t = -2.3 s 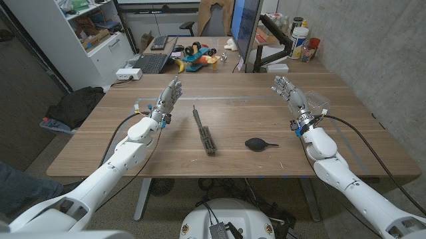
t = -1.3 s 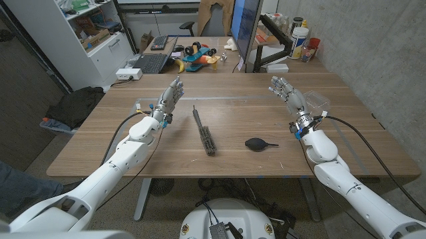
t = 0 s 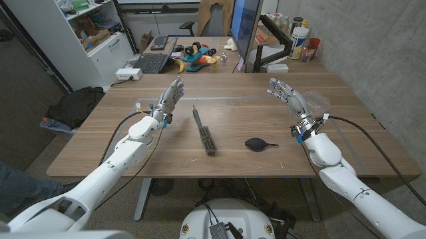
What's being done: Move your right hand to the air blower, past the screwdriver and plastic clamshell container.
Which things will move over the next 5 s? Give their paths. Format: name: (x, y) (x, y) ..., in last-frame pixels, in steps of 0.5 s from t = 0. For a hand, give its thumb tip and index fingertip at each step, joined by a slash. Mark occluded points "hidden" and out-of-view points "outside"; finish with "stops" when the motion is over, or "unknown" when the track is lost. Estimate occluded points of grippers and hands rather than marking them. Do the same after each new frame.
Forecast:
right robot hand: (272, 82)/(271, 79) (272, 84)/(271, 80) (272, 85)/(271, 82) (270, 87)/(270, 83) (268, 91)/(266, 85) (265, 95)/(262, 88) (262, 99)/(258, 91) (258, 105)/(254, 95) (254, 111)/(251, 99) (249, 118)/(246, 104) (244, 122)/(242, 107)

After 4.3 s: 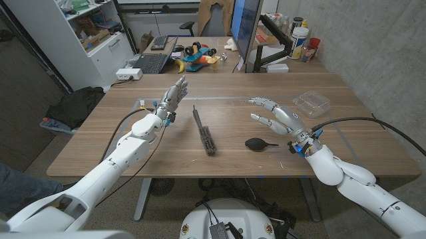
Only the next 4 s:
right robot hand: (251, 115)/(248, 101) (245, 121)/(244, 107) (241, 123)/(240, 109) (238, 127)/(238, 112) (238, 131)/(238, 116) (237, 134)/(237, 119) (236, 136)/(236, 122) (235, 138)/(235, 124) (235, 139)/(235, 125)

